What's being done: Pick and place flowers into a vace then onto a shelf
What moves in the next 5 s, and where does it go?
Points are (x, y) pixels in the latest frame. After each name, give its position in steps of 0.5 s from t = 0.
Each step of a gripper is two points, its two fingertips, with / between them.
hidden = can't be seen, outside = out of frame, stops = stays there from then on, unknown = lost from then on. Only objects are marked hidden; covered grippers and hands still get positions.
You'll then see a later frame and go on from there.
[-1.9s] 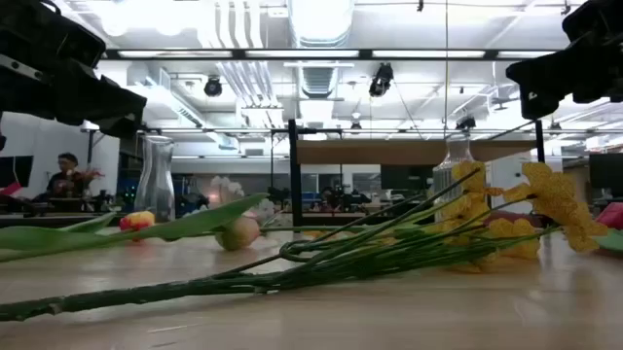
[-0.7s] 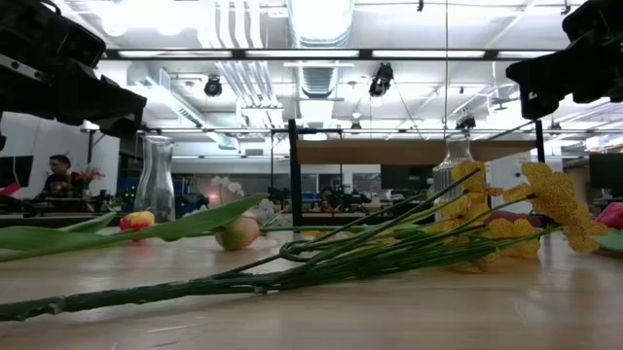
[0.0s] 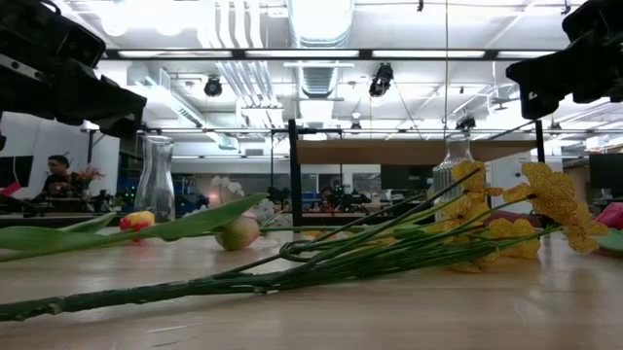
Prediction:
robot's left gripper: (140, 114)/(140, 114) (140, 114)/(140, 114) (140, 114)/(140, 114) (140, 114)/(140, 114) (140, 114)/(140, 114) (140, 114)/(140, 114) (140, 114)/(140, 114) (140, 114)/(140, 114) (141, 112)/(141, 112) (156, 55)/(152, 52) (159, 3)/outside
robot's right gripper: (508, 72)/(508, 72) (508, 72)/(508, 72) (508, 72)/(508, 72) (508, 72)/(508, 72) (508, 72)/(508, 72) (508, 72)/(508, 72) (508, 72)/(508, 72) (508, 61)/(507, 61) (507, 61)/(507, 62) (507, 60)/(506, 60) (507, 56)/(506, 56)

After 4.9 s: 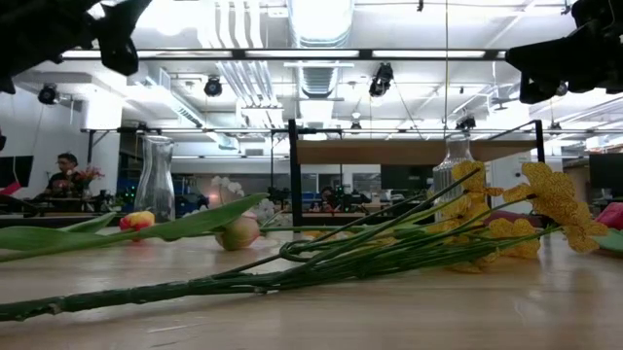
clear smooth glass vase: (156, 183) (156, 183) (156, 183) (156, 183) (156, 183) (156, 183) (156, 183) (157, 183) (159, 183) (158, 194) (157, 212)
robot's left gripper: (159, 5)/outside (183, 51)/(178, 33) (231, 41)/(232, 22) (235, 74)/(248, 68) (254, 78)/(268, 75) (252, 89)/(267, 85) (223, 137)/(244, 135) (233, 162)/(255, 156) (245, 163)/(266, 158) (247, 170)/(269, 164) (245, 185)/(269, 181)

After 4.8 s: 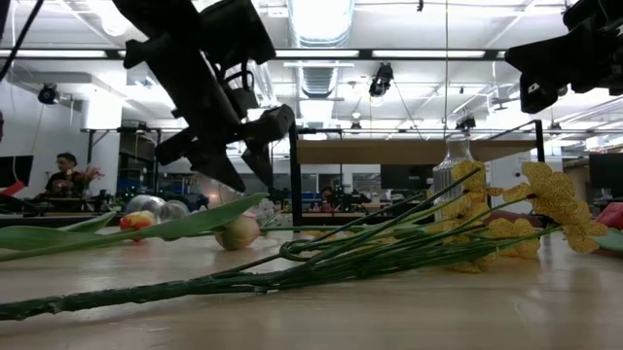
clear smooth glass vase: (156, 212) (158, 212) (160, 212) (158, 212) (156, 212) (152, 212) (142, 211) (157, 179) (168, 157) (159, 172) (154, 184)
robot's left gripper: (244, 187)/(267, 183) (241, 177)/(263, 176) (217, 142)/(222, 153) (189, 168)/(177, 174) (164, 193)/(144, 199) (176, 217)/(154, 225) (172, 221)/(158, 228) (199, 181)/(198, 187) (185, 133)/(192, 131) (173, 161)/(180, 160) (173, 167)/(179, 168)

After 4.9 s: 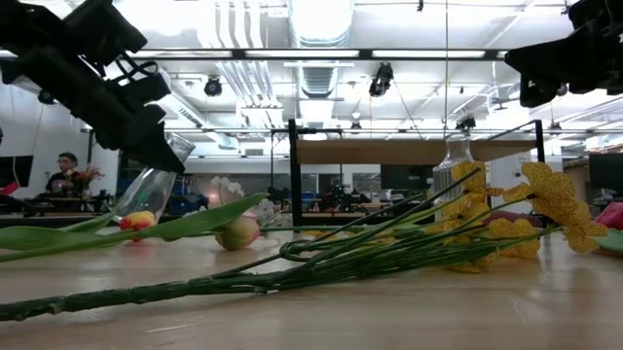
clear smooth glass vase: (152, 185) (161, 183) (170, 182) stops
robot's left gripper: (173, 166)/(180, 167) (183, 157)/(189, 158) (183, 165)/(190, 163) (185, 164)/(195, 160) (197, 138)/(206, 137) (219, 77)/(237, 64) (215, 123)/(241, 128) (220, 145)/(245, 155) (212, 181)/(239, 188) (207, 205)/(235, 211) (201, 220)/(224, 224)

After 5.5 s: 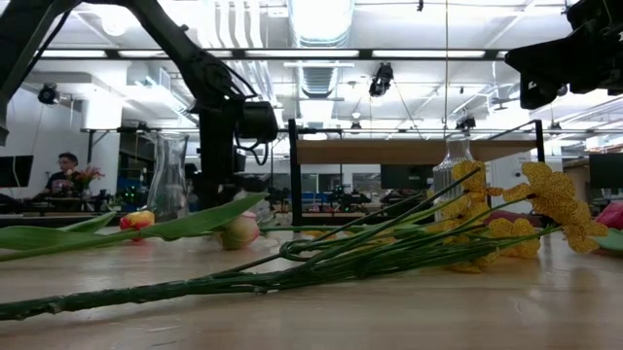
white flower sprig: (230, 213) (228, 206) (229, 176) (236, 129) (240, 86) (230, 68) (220, 51) (214, 41) (213, 44) (213, 68) (208, 88)
robot's left gripper: (216, 219)/(218, 220) (223, 203)/(223, 203) (227, 149)/(227, 149) (231, 106)/(231, 106) (233, 57)/(233, 57) (226, 20)/(226, 20) (205, 16)/(205, 16) (195, 2)/(195, 2) (199, 1)/(199, 1) (201, 24)/(201, 24) (202, 46)/(202, 46)

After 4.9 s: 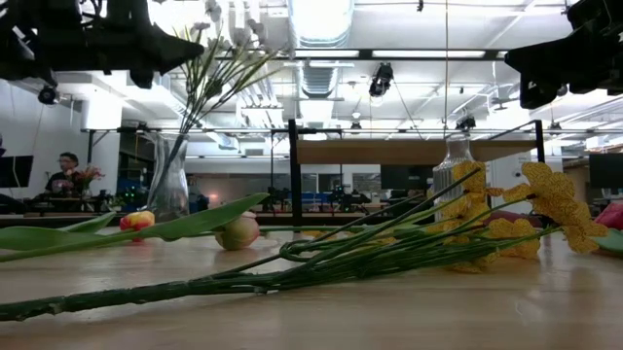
robot's left gripper: (201, 47)/(201, 47) (201, 51)/(203, 44) (205, 49)/(209, 33) (185, 36)/(189, 18) (183, 22)/(185, 1) outside outside outside outside outside (65, 59)/(74, 45)

